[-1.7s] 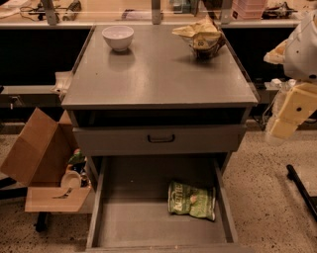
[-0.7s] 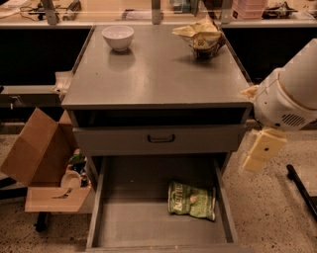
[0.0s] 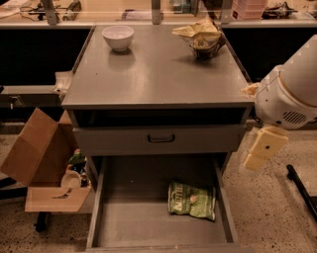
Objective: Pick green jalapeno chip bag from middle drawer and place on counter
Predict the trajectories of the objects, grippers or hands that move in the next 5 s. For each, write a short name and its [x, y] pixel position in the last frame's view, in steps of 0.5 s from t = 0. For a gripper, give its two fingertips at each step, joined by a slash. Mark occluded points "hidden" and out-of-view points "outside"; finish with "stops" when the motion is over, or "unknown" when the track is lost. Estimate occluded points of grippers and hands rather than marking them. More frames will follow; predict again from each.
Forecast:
robot gripper with yellow fingers: [241, 91]/[246, 172] [223, 123]/[229, 195] [211, 146]/[217, 210] [203, 160]/[209, 219] [200, 163]/[205, 220] [198, 167]/[203, 221] [195, 172]/[201, 222] [193, 177]/[199, 222] [192, 181]/[196, 218] [191, 187]/[193, 212] [190, 194]/[192, 206]

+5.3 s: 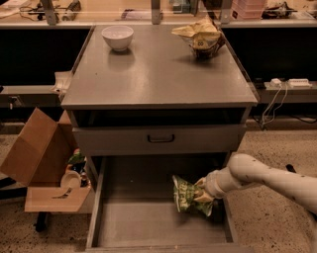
green jalapeno chip bag: [193, 196] [195, 190] [195, 193] [186, 186] [177, 180] [170, 165] [167, 133] [166, 104] [165, 96] [162, 76] [158, 65]
robot gripper with yellow fingers: [192, 189]/[194, 199] [195, 183]/[198, 196] [196, 185]/[198, 198] [187, 177]/[191, 192] [179, 169]/[184, 186] [172, 152]/[178, 172] [171, 120]/[175, 140] [170, 89]/[173, 111] [168, 84]/[172, 105] [166, 66]/[167, 85] [161, 57]/[161, 74]

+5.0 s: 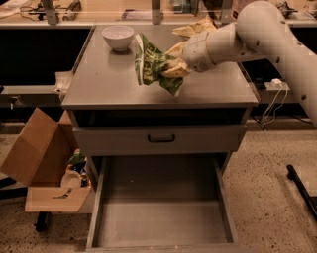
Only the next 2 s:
green jalapeno chip bag: [158, 65] [154, 63] [148, 65] [142, 70] [135, 74]
robot gripper with yellow fingers: [161, 57]/[161, 74] [157, 55]/[157, 72] [155, 50]/[153, 74] [153, 42]/[150, 77] [151, 35]/[148, 81]

